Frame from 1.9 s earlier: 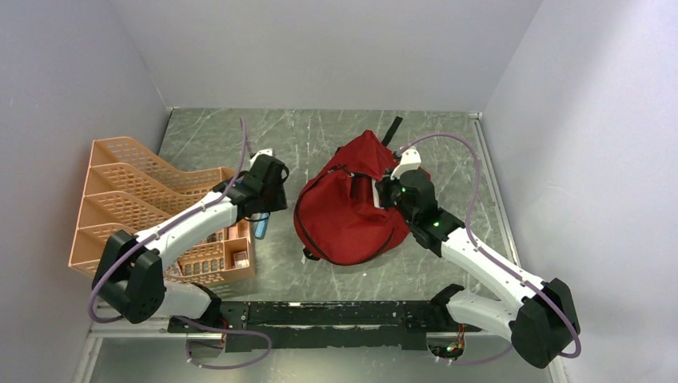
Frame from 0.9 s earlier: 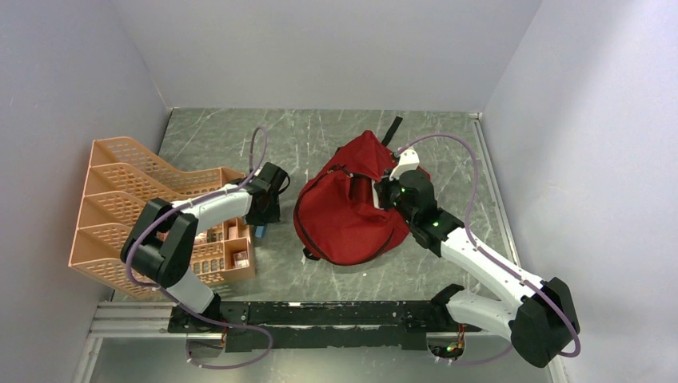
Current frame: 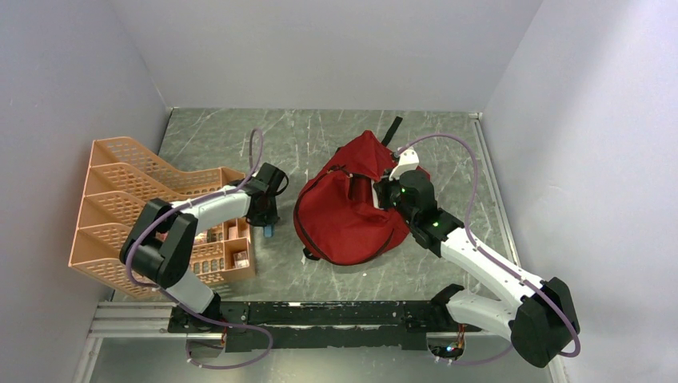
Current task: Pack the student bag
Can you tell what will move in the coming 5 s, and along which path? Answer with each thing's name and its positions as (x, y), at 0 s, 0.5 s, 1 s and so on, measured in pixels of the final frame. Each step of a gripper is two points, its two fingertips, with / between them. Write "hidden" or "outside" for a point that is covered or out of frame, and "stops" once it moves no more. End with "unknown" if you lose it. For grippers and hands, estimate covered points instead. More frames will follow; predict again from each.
light blue stationery stick: (268, 224) (277, 195) (340, 202) (365, 204) (373, 198) stops
robot's left gripper: (266, 224)/(272, 223) (277, 191)/(283, 190) (345, 208)/(350, 209) (371, 199)/(376, 200) (373, 187)/(378, 186) (374, 187)/(381, 185) (372, 191)/(379, 190) (346, 199)/(354, 202) (273, 156)/(286, 157) (257, 172)/(269, 174) (252, 174)/(264, 176)

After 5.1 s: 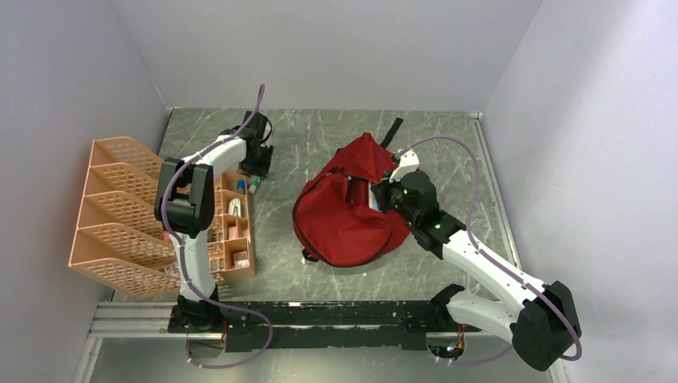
green and white glue stick: (256, 182) (257, 182) (266, 174) (294, 178) (344, 214) (364, 205) (370, 197) (372, 198) (372, 198) (373, 198) hidden
robot's left gripper: (252, 177)/(264, 179) (255, 181)/(264, 182) (261, 183)/(264, 183) (304, 171)/(307, 171) (346, 210)/(348, 211) (367, 202)/(369, 202) (373, 189)/(375, 189) (374, 188)/(382, 186) (367, 189)/(375, 188) (339, 212)/(347, 213) (314, 213)/(328, 213)

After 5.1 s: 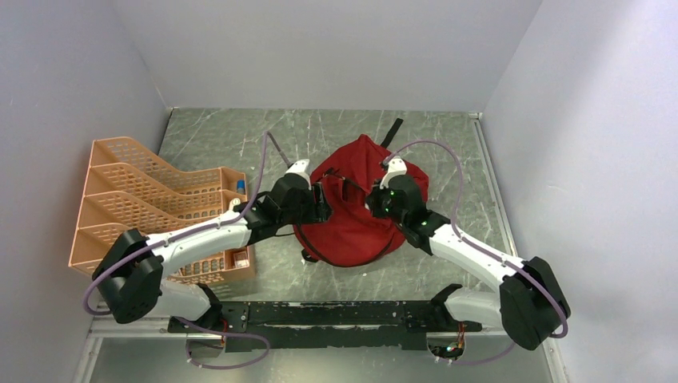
robot's left gripper: (318, 211)/(333, 211) (328, 190)/(345, 187) (317, 185)/(331, 180) (315, 191)/(328, 186) (313, 196)/(326, 192) (307, 187)/(320, 182) (316, 175)/(326, 165) (324, 179)/(332, 168) (328, 181)/(334, 171) (333, 176)/(333, 176) (330, 170)/(330, 170)
robot's right gripper: (367, 198)/(367, 198) (365, 203)/(369, 202) (362, 200)/(371, 198) (372, 200)/(376, 199) (381, 212)/(383, 212) (381, 187)/(387, 187) (375, 197)/(381, 197) stops

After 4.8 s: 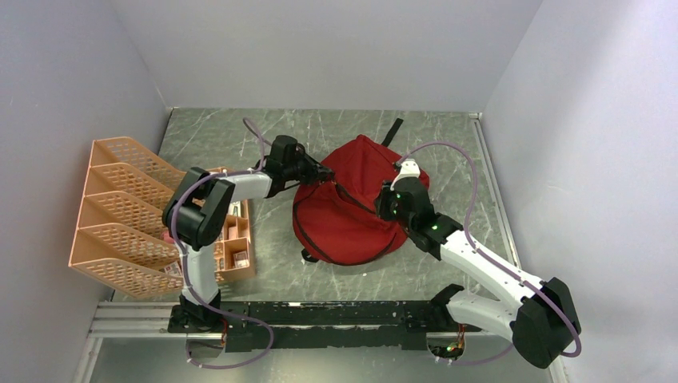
robot's left gripper: (331, 172)/(331, 172) (329, 166)/(329, 166) (333, 164)/(333, 164) (338, 161)/(338, 161) (341, 150)/(343, 149) (334, 168)/(342, 168) (340, 177)/(347, 178) (340, 179)/(341, 179) (343, 172)/(343, 172) (337, 165)/(337, 165) (340, 164)/(340, 164)
robot's right gripper: (375, 201)/(381, 200) (374, 202)/(380, 201) (364, 198)/(371, 197) (340, 182)/(350, 180) (341, 172)/(352, 170) (358, 173)/(369, 172) (360, 178)/(371, 177) (361, 179)/(372, 179) (361, 181)/(372, 180) (354, 184)/(364, 183) (333, 174)/(344, 172)

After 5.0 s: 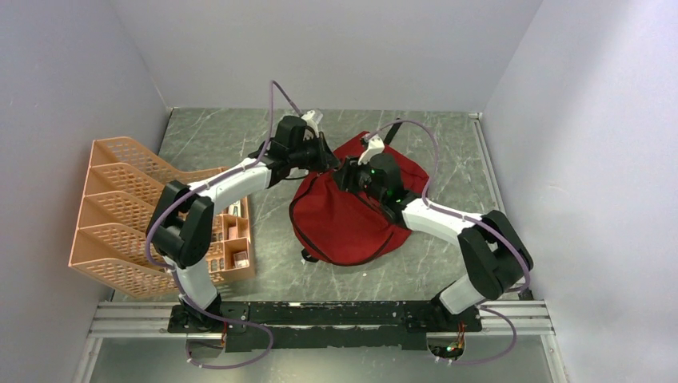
robot's left gripper: (340, 164)/(340, 164) (341, 164)/(341, 164) (339, 162)/(343, 161) (340, 161)/(341, 161) (341, 160)/(341, 160) (340, 157)/(340, 157) (340, 156)/(340, 156) (328, 155)/(339, 154) (315, 182)/(326, 174) (321, 180)/(329, 167) (330, 182)/(337, 169)
robot's right gripper: (332, 174)/(343, 172) (330, 171)/(337, 169) (332, 173)/(333, 172) (330, 174)/(331, 174) (327, 175)/(334, 172) (328, 163)/(337, 161) (334, 161)/(335, 160) (335, 162)/(335, 162) (337, 169)/(337, 169) stops

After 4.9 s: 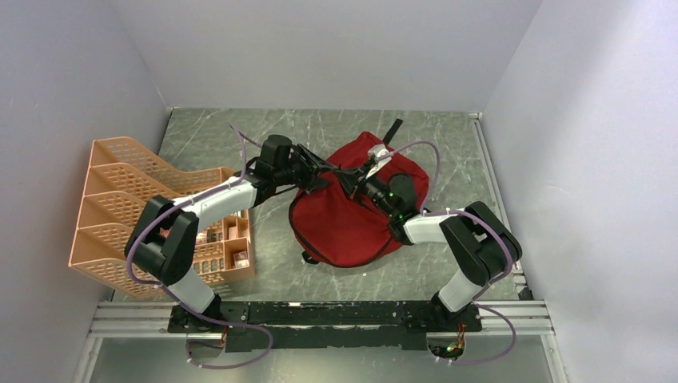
red backpack: (356, 202) (356, 202) (356, 202) (356, 202) (356, 202) (354, 202) (350, 202) (346, 201) (343, 199) stops
robot's left gripper: (330, 182)/(337, 169) (332, 184)/(338, 171) (329, 187)/(335, 173) (335, 185)/(339, 175) (335, 178)/(335, 178) (325, 181)/(325, 181) (316, 179)/(316, 179) (312, 180)/(312, 180) (308, 181)/(308, 180) (299, 166)/(309, 153) (257, 159)/(280, 148)
robot's right gripper: (335, 170)/(335, 170) (335, 173)/(335, 173) (334, 172)/(335, 172) (334, 173)/(334, 173) (335, 176)/(335, 176) (337, 184)/(337, 184) (349, 190)/(349, 190) (367, 198)/(367, 198) (378, 207)/(378, 207) (383, 192)/(398, 194) (356, 191)/(383, 181)

